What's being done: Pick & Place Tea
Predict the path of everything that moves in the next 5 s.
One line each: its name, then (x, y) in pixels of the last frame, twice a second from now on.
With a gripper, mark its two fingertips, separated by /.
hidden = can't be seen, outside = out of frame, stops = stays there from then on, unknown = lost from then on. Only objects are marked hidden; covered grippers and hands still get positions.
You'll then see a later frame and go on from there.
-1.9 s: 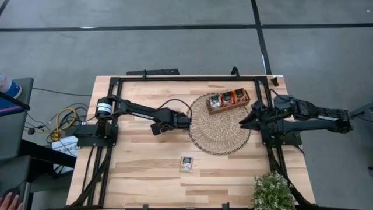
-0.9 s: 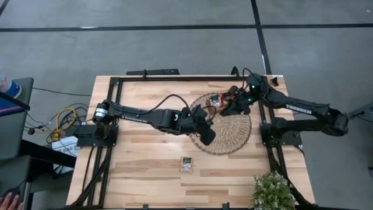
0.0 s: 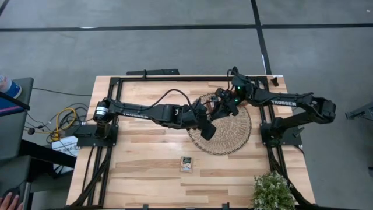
robot's left gripper: (206, 119)/(211, 123) (206, 116)/(211, 120) (206, 116)/(211, 120) (208, 118)/(213, 122) (193, 120)/(201, 126) (168, 114)/(179, 120) (157, 114)/(169, 117) (163, 116)/(173, 121) (170, 123)/(178, 128) stops
robot's right gripper: (211, 119)/(209, 118) (210, 118)/(209, 117) (209, 116)/(209, 116) (210, 112)/(210, 112) (213, 111)/(213, 111) (223, 100)/(223, 100) (221, 99)/(221, 99) (220, 99)/(220, 99) (216, 100)/(216, 100) stops

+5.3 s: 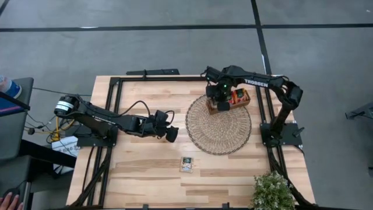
robot's left gripper: (171, 123)/(179, 129) (171, 124)/(179, 129) (171, 124)/(179, 128) (184, 137)/(188, 142) (184, 151)/(194, 153) (185, 157)/(195, 157) (187, 148)/(197, 147) (180, 159)/(193, 159) (182, 163)/(194, 163) (185, 165)/(197, 165) (183, 166)/(196, 167)
robot's right gripper: (217, 101)/(217, 100) (221, 98)/(221, 94) (232, 110)/(231, 106) (240, 120)/(240, 116) (251, 118)/(250, 114) (259, 120)/(258, 116) stops

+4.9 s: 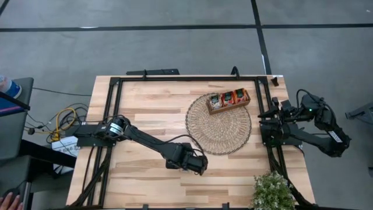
robot's left gripper: (184, 165)/(197, 166) (178, 165)/(194, 167) (180, 168)/(195, 170) (180, 168)/(194, 170) (181, 169)/(190, 170) (182, 168)/(189, 169) (183, 163)/(190, 164) (185, 163)/(188, 164) (190, 155)/(191, 155) (190, 136)/(190, 136) (197, 108)/(197, 109)
robot's right gripper: (259, 122)/(257, 117) (259, 122)/(257, 117) (259, 122)/(257, 117) (259, 121)/(257, 117) (259, 121)/(257, 116) (258, 119)/(257, 115) (259, 117)/(258, 113) (259, 117)/(258, 113) (254, 117)/(253, 114) (240, 126)/(238, 124) (230, 113)/(226, 112)

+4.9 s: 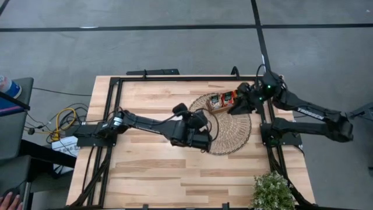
beige tea packet: hidden hidden (212, 94) (213, 90) (213, 89) (213, 89) (214, 89) (214, 89) (214, 89) (213, 88) (215, 86)
robot's left gripper: (196, 113)/(196, 113) (204, 96)/(205, 97) (205, 90)/(205, 90) (206, 84)/(206, 84) (206, 85)/(206, 85) (207, 84)/(207, 85) (208, 84)/(208, 84) (208, 84)/(208, 85) (208, 84)/(208, 85) (206, 81)/(209, 84) (205, 87)/(208, 92)
robot's right gripper: (232, 115)/(228, 114) (222, 100)/(217, 100) (219, 94)/(215, 94) (217, 90)/(214, 90) (216, 88)/(215, 88) (215, 85)/(214, 85) (211, 87)/(211, 87) (212, 86)/(212, 86) (213, 86)/(213, 86) (214, 86)/(214, 86) (216, 79)/(216, 79)

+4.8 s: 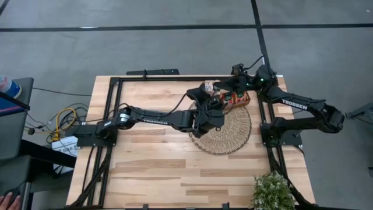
beige tea packet: (212, 87) (219, 85) hidden hidden hidden hidden hidden hidden (213, 104) stops
robot's left gripper: (204, 82)/(208, 87) (198, 91)/(203, 96) (179, 108)/(186, 112) (167, 111)/(173, 115) (157, 101)/(159, 102) (146, 95)/(148, 96) (140, 92)/(142, 92) (142, 95)/(144, 95) (143, 95)/(145, 95) (145, 95)/(147, 95) (146, 95)/(148, 95)
robot's right gripper: (214, 84)/(214, 84) (220, 81)/(220, 81) (224, 100)/(224, 100) (219, 101)/(219, 101) (219, 103)/(219, 103) (216, 102)/(216, 102) (217, 103)/(217, 103) (217, 105)/(217, 105) (217, 105)/(217, 105) (217, 107)/(217, 107) (214, 106)/(214, 106)

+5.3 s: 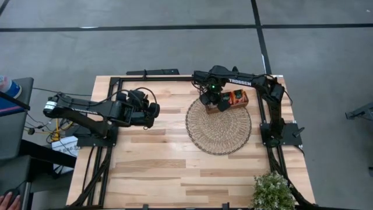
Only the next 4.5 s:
robot's left gripper: (146, 95)/(148, 95) (146, 94)/(148, 95) (147, 96)/(149, 97) (149, 96)/(151, 97) (150, 96)/(151, 97) (150, 97)/(152, 98) (151, 97)/(152, 98) (146, 99)/(147, 100) (158, 117)/(159, 118) (160, 118)/(160, 120)
robot's right gripper: (214, 105)/(214, 104) (215, 101)/(213, 99) (216, 98)/(215, 95) (211, 104)/(211, 103) (214, 105)/(214, 104) (215, 109)/(215, 108) (218, 103)/(218, 102) (242, 110)/(241, 109) (245, 120)/(245, 119) (242, 116)/(242, 115)

